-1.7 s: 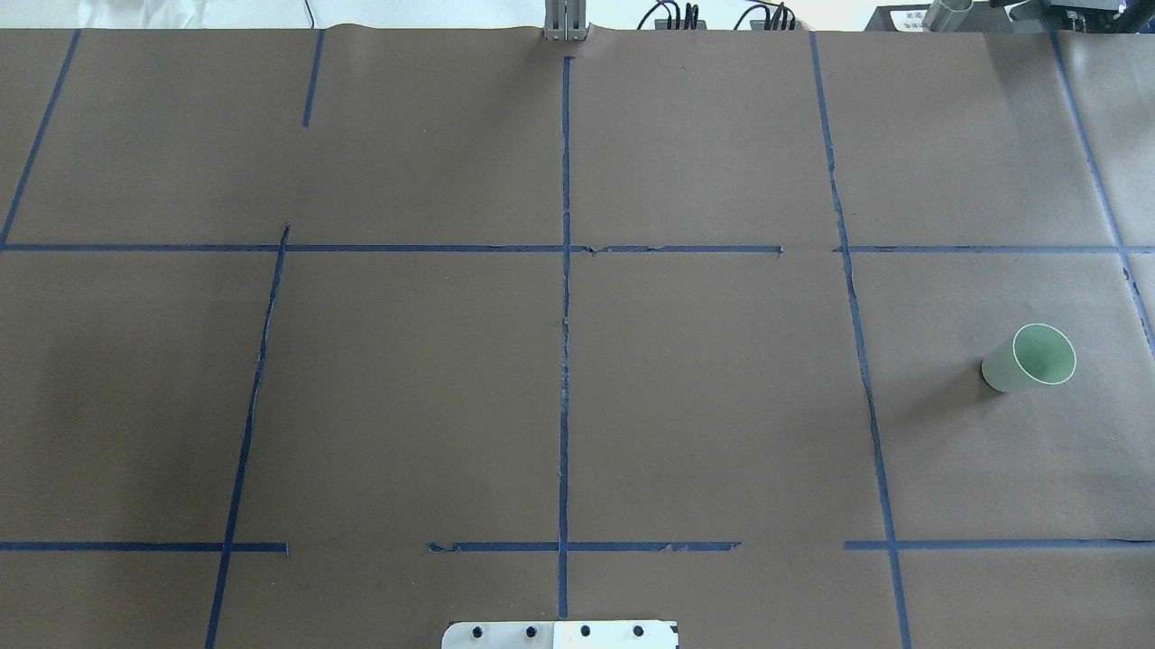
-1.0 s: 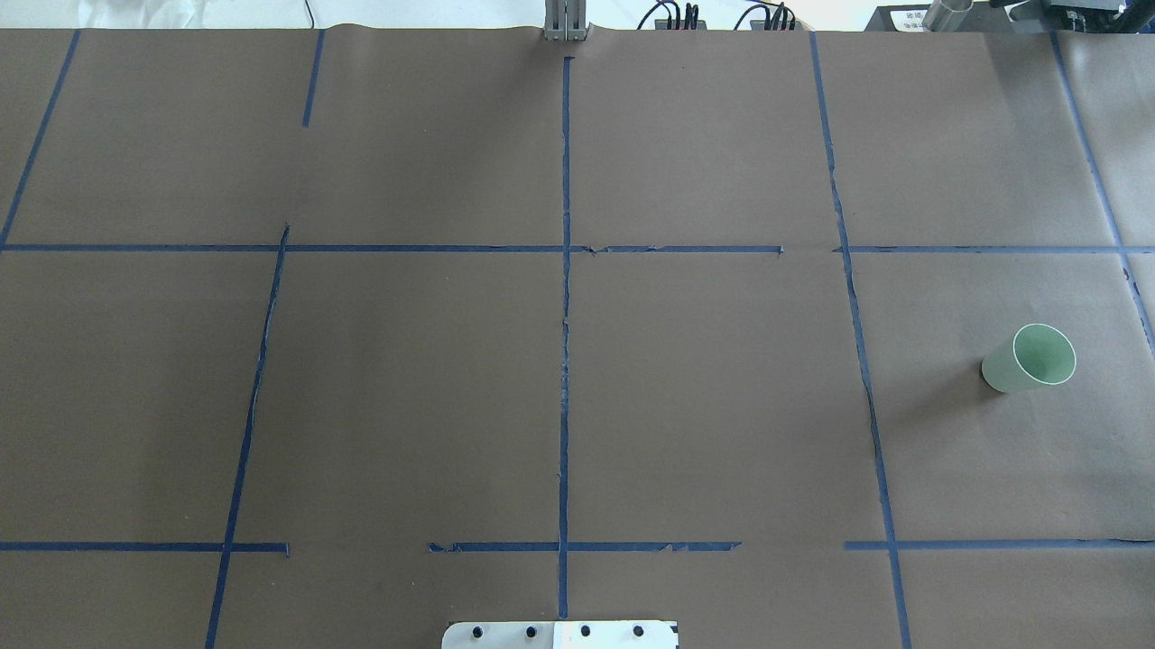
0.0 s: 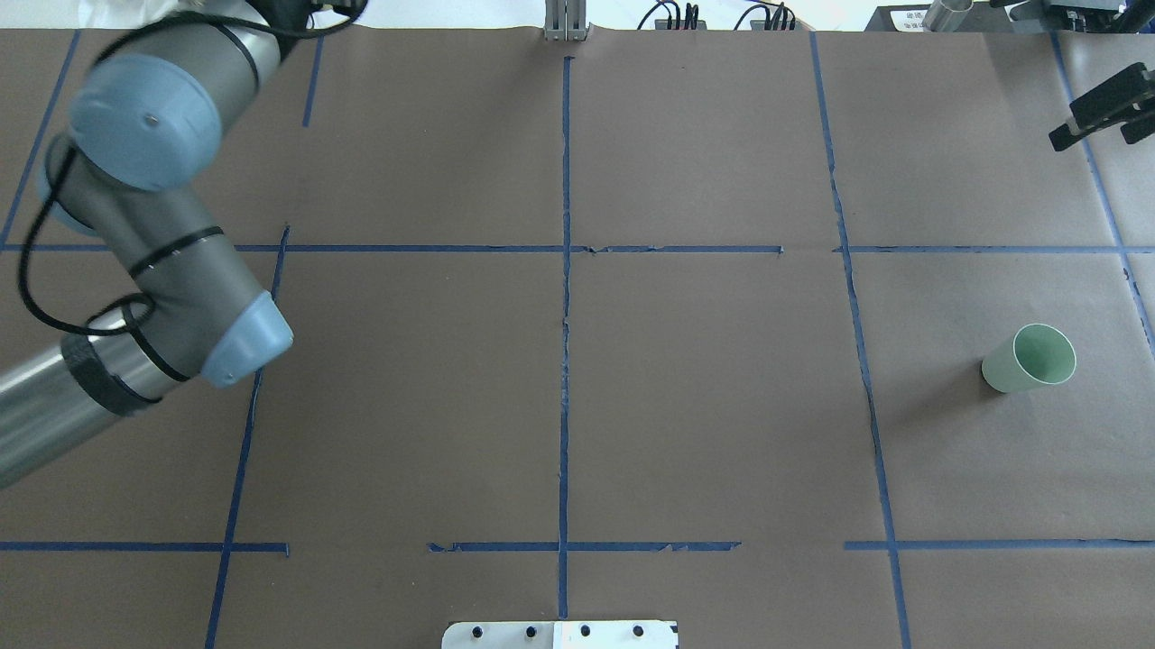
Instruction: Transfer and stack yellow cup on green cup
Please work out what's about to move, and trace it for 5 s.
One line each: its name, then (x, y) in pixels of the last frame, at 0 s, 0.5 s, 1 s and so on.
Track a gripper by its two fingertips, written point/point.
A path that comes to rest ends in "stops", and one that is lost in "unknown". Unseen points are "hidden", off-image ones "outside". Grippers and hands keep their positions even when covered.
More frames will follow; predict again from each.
yellow cup: hidden hidden (492, 87) (522, 124) (536, 145) (537, 147) (538, 149) (537, 150) (536, 150) (536, 148) (537, 137)
robot's left gripper: outside (409, 39)/(466, 37) (471, 97)/(527, 94) (502, 133)/(556, 131) (514, 151)/(568, 150) (516, 153)/(570, 152) (515, 153)/(569, 152) (515, 152)/(569, 151) (515, 152)/(569, 151) (513, 153)/(568, 152) (500, 159)/(575, 159)
robot's right gripper: (1054, 146)/(1120, 140) (927, 111)/(997, 115) (802, 73)/(878, 86) (678, 34)/(762, 47) (571, 48)/(657, 56) (543, 111)/(625, 111) (544, 142)/(616, 139) (545, 151)/(604, 148) (551, 155)/(589, 152) (567, 148)/(569, 148) (571, 133)/(573, 133)

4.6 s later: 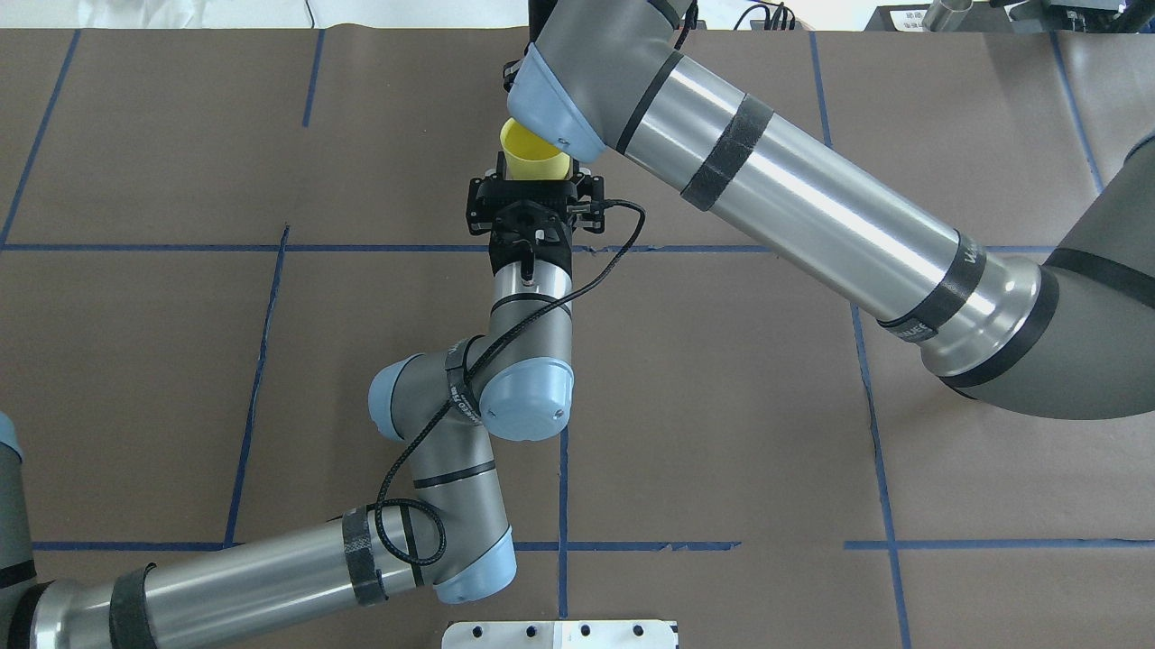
yellow cup: (536, 148) (538, 132) (542, 49) (580, 5) (680, 22) (800, 67) (897, 135) (991, 208) (1060, 267) (1093, 305) (1075, 323)
robot's left gripper: (508, 155)/(572, 155) (499, 159)/(574, 160) (496, 162)/(571, 163) (479, 133)/(555, 141) (396, 60)/(470, 78) (293, 25)/(364, 54) (211, 47)/(283, 75) (109, 90)/(191, 102) (71, 118)/(153, 122) stops
robot's right gripper: (569, 146)/(571, 145) (572, 120)/(574, 119) (572, 19)/(574, 20) outside outside (838, 56)/(839, 56) (946, 109)/(947, 109) (1026, 186)/(1028, 186) (1101, 272)/(1103, 271) (1124, 300)/(1126, 299) (1108, 315)/(1109, 315)

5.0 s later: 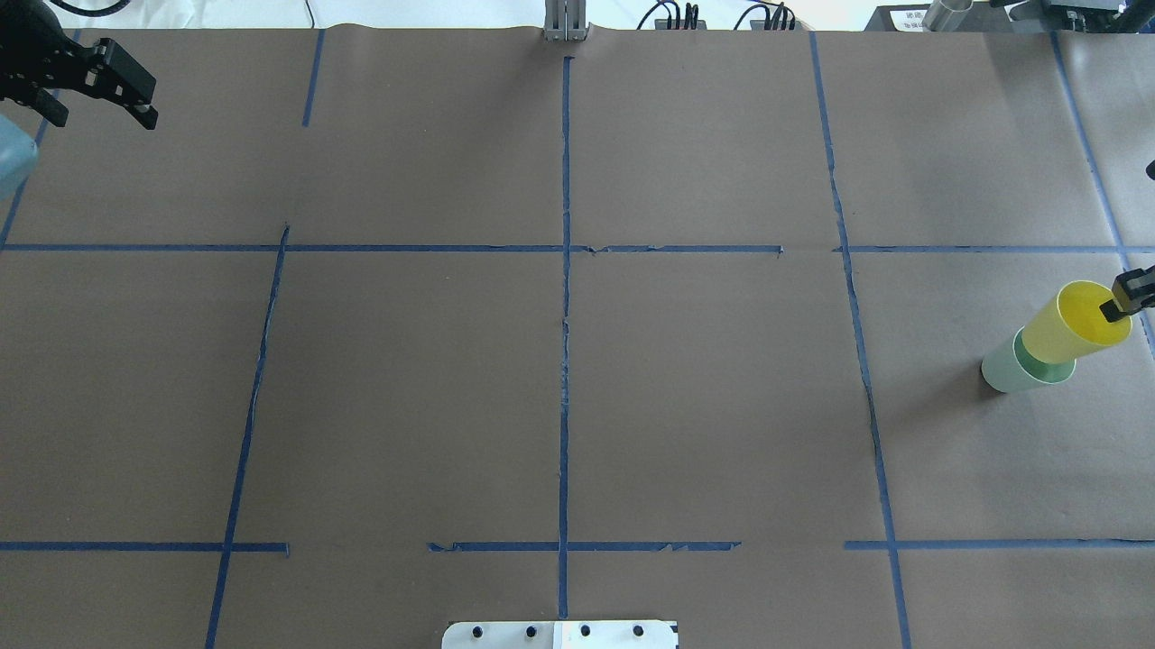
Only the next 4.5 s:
yellow cup: (1076, 323) (1046, 342) (1040, 351) stops
robot's left gripper: (69, 120)/(152, 123) (69, 120)/(152, 123) (69, 121)/(152, 124) (45, 123)/(124, 136) outside outside outside outside outside outside
robot's right gripper: (1108, 315)/(1109, 315) (1096, 318)/(1102, 317) (1075, 314)/(1115, 306) (1115, 286)/outside outside outside outside outside stops

